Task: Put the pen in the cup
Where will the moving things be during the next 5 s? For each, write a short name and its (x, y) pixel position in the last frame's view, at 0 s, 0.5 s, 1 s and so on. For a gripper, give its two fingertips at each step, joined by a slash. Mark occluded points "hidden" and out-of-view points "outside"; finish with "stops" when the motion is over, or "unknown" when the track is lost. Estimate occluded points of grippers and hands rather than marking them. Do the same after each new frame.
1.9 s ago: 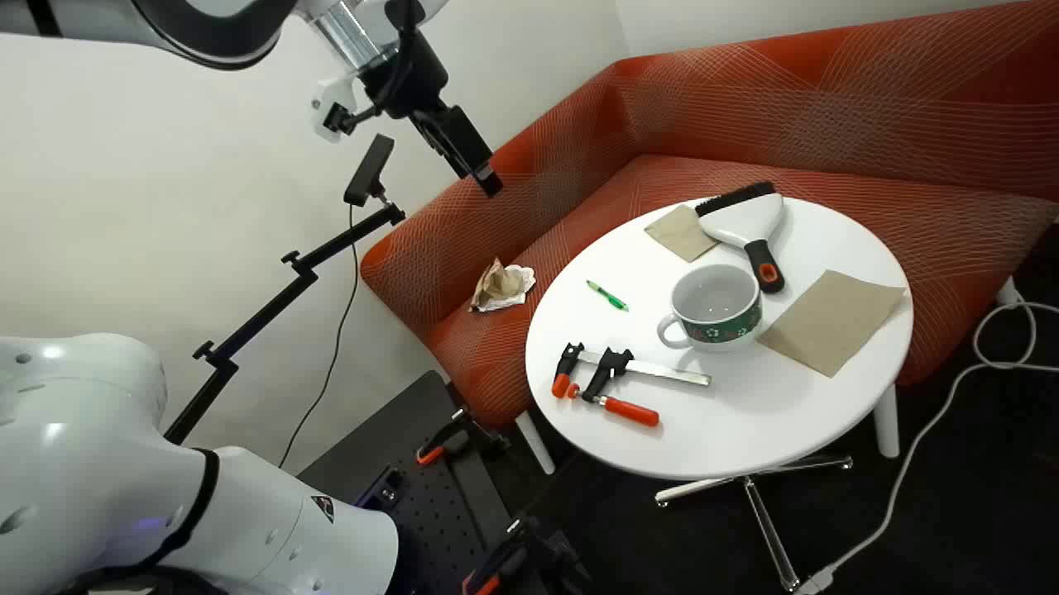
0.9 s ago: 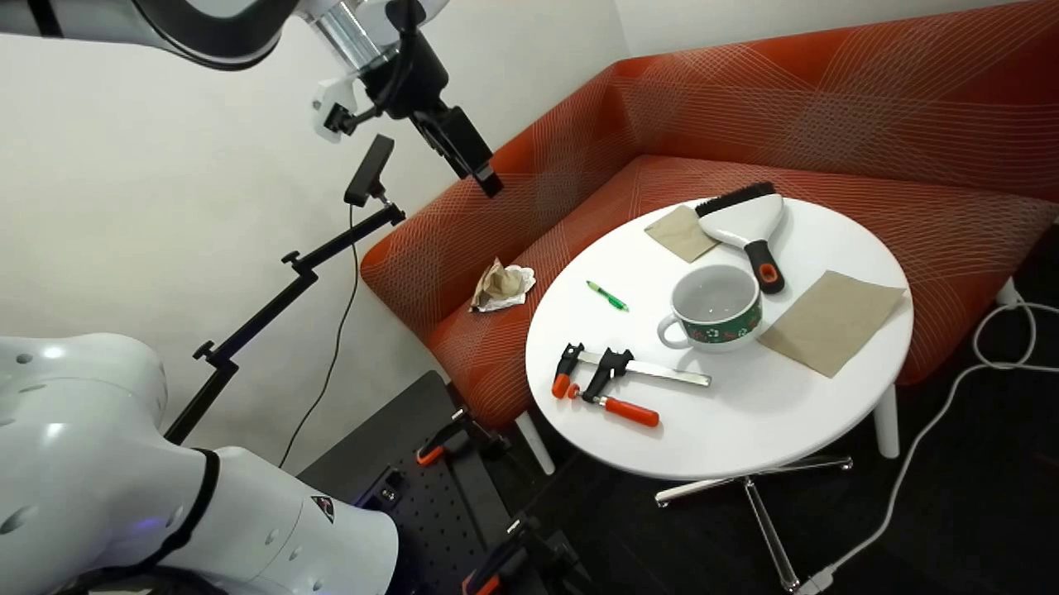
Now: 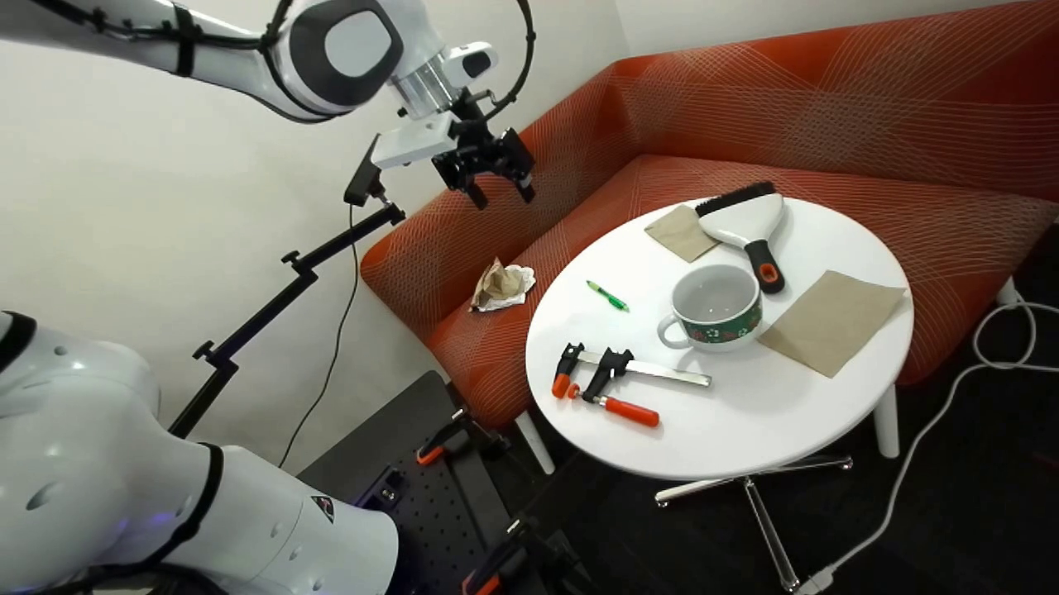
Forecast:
gripper: (530, 198)/(487, 205) (539, 201)/(493, 211) (551, 208)/(503, 222) (580, 227)/(535, 249) (584, 254)/(541, 276) (587, 256)/(546, 278) (613, 267)/(575, 294) (613, 270)/(578, 296) (610, 273)/(577, 299) (611, 277)/(582, 301) (606, 287)/(595, 296)

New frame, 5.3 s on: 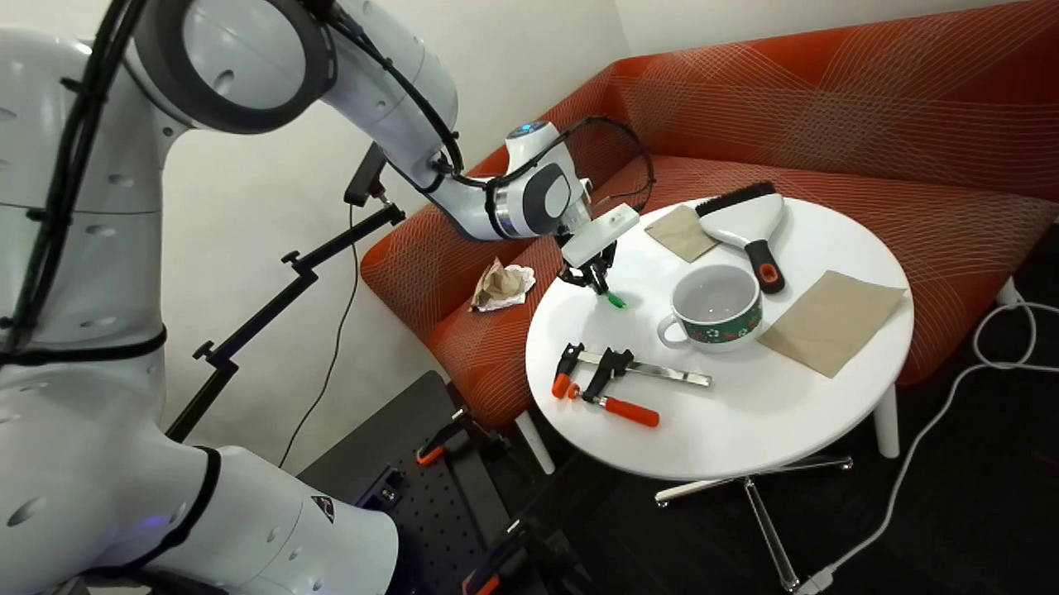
green pen: (606, 294) (609, 259) (603, 218) (599, 197) (603, 198) (635, 193) (672, 187) (687, 191) (690, 195) (716, 183) (726, 206)
gripper: (604, 288)/(600, 291) (612, 253)/(607, 256) (609, 206)/(603, 209) (608, 182)/(602, 185) (608, 188)/(602, 190) (647, 180)/(641, 183) (681, 176)/(676, 178) (697, 185)/(695, 184) (698, 190)/(696, 189) (722, 174)/(721, 172) (734, 201)/(734, 197)

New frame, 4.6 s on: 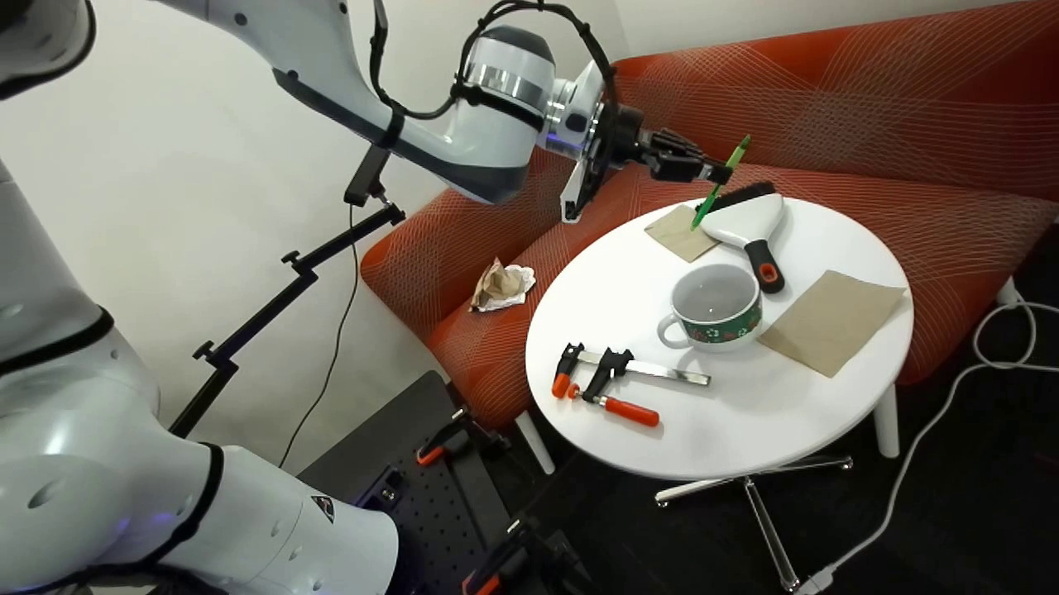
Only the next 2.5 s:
green pen: (721, 180) (727, 213) (733, 245) (736, 282) (727, 291) (728, 291)
gripper: (726, 177)/(725, 174) (734, 208)/(734, 204) (739, 247)/(739, 243) (741, 272)/(742, 262) (734, 266)/(736, 238) (712, 220)/(712, 192)

